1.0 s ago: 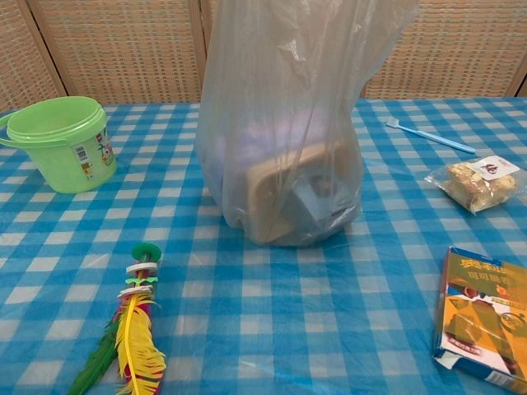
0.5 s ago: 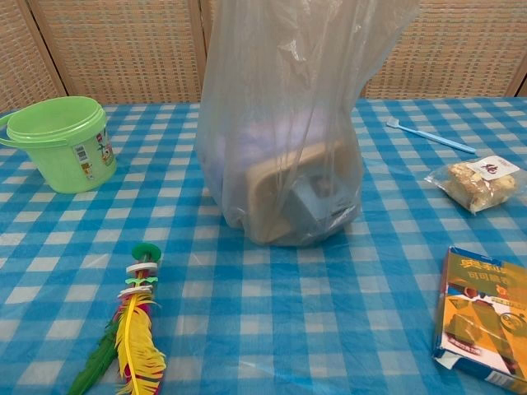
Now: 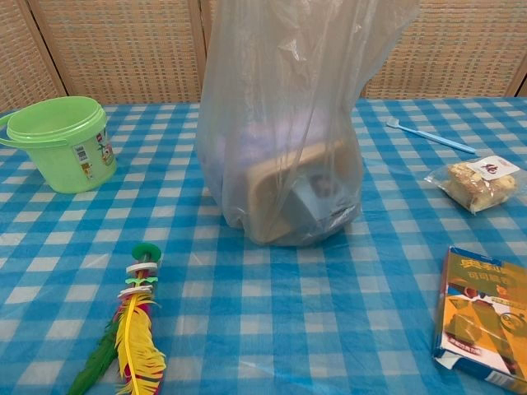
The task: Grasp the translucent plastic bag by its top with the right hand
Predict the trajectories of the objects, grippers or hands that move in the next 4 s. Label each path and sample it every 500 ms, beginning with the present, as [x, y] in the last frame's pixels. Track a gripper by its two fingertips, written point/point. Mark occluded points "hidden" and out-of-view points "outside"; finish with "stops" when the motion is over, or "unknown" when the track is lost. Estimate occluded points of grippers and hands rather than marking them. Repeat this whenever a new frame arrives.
translucent plastic bag with items inside: [290, 113] [290, 113] [289, 113] [289, 113] [283, 116] [277, 115] stops
right gripper: outside [428, 12]/[430, 7] [394, 3]/[393, 0] outside outside outside outside outside outside

